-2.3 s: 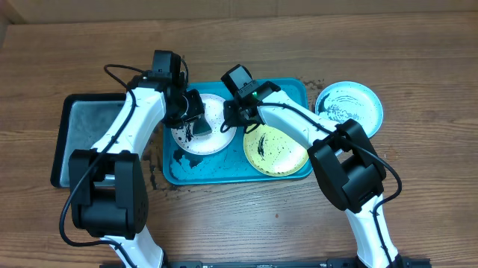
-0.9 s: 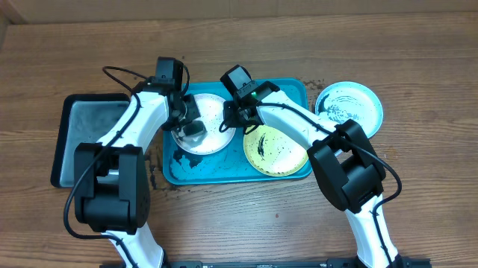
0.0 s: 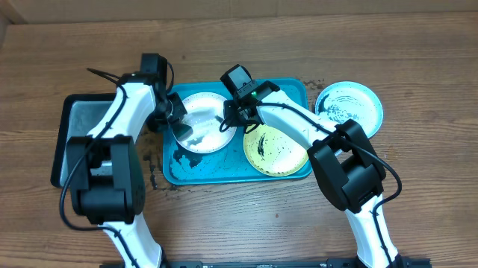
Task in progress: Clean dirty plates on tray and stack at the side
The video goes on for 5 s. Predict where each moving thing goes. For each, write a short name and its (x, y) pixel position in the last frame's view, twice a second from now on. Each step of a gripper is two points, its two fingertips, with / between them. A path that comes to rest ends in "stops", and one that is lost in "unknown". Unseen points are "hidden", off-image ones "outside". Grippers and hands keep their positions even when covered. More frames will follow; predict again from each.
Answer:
white plate: (204, 123) (209, 118) (187, 99) (204, 93) (205, 100) (264, 79) (353, 94) (349, 111) stops
dark green sponge: (181, 130) (127, 105) (93, 126) stops
robot's left gripper: (174, 122)/(174, 122) (116, 96)/(116, 96) (80, 118)/(81, 118) stops
robot's right gripper: (237, 118)/(237, 118) (240, 108)/(240, 108) (210, 88)/(210, 88) (212, 84)/(212, 84) (219, 88)/(219, 88) (311, 72)/(311, 72) (393, 109)/(393, 109) (355, 108)/(371, 116) (290, 119)/(306, 114) (293, 127)/(305, 122) (296, 140)/(308, 136)

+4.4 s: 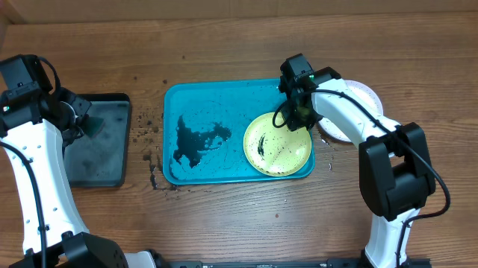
yellow plate: (277, 144) (273, 145) (269, 145) (261, 140) (256, 137) (250, 135) (239, 131) (231, 127) stops
dark green sponge: (92, 126) (92, 126) (95, 124) (113, 112) (137, 105) (165, 110) (200, 118) (227, 124) (225, 125) (223, 126) (217, 128)
robot's left gripper: (79, 119)/(79, 119) (79, 119)/(79, 119) (81, 118)/(81, 118) (100, 103)/(100, 102) (133, 95)/(133, 95) (144, 93)/(144, 93) (201, 105)/(202, 105) (228, 118)/(229, 118) (231, 125)/(231, 125) (200, 125)/(200, 125) (245, 122)/(245, 122)
robot's right gripper: (293, 125)/(305, 120) (297, 137)/(309, 133) (295, 145)/(302, 143) (288, 142)/(292, 142) (285, 140)/(292, 141) (286, 141)/(286, 141) (264, 128)/(264, 128) stops

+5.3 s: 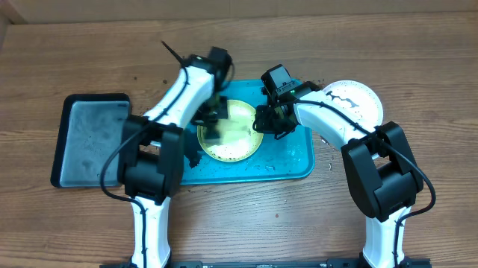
yellow plate: (230, 130) (226, 133) (219, 142) (224, 133) (244, 102) (225, 88) (204, 78) (220, 84) (269, 83) (355, 79) (357, 96)
dark green sponge: (212, 130) (147, 107) (97, 125) (95, 140) (92, 139) stops
robot's left gripper: (209, 124)/(209, 124) (143, 88)/(144, 88) (84, 126)/(84, 126) (75, 139)/(99, 111) (82, 136)/(104, 108) stops
robot's right gripper: (263, 128)/(263, 128) (265, 132)/(265, 132) (246, 142)/(246, 142) (252, 131)/(252, 131) (280, 90)/(280, 90) (253, 74)/(253, 74) (225, 74)/(225, 74) (260, 72)/(260, 72) (302, 79)/(302, 79) (403, 87)/(403, 87) (379, 113)/(393, 121)

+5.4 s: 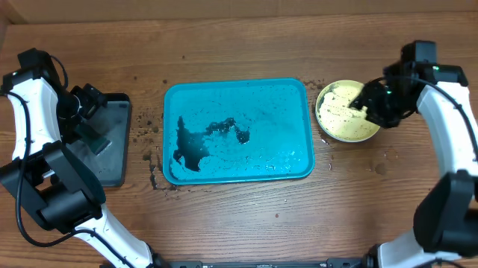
robot's right gripper: (345, 106)/(361, 116) (317, 125)/(354, 134) (330, 158)/(371, 168) (334, 153)/(376, 161) (341, 144)/(380, 144) (336, 155)/(372, 145) (343, 151)/(379, 142) (350, 150)/(390, 149) stops

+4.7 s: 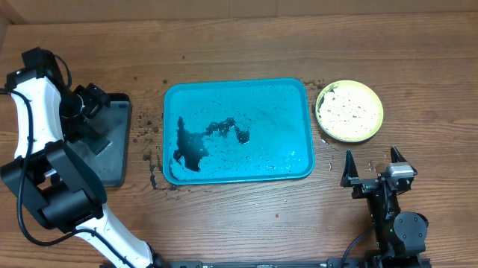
robot's left gripper: (85, 135)/(108, 107) (84, 142)/(107, 114) (87, 100)/(122, 80) (149, 141)/(187, 144) (135, 155)/(174, 153) (129, 159)/(169, 157) stops

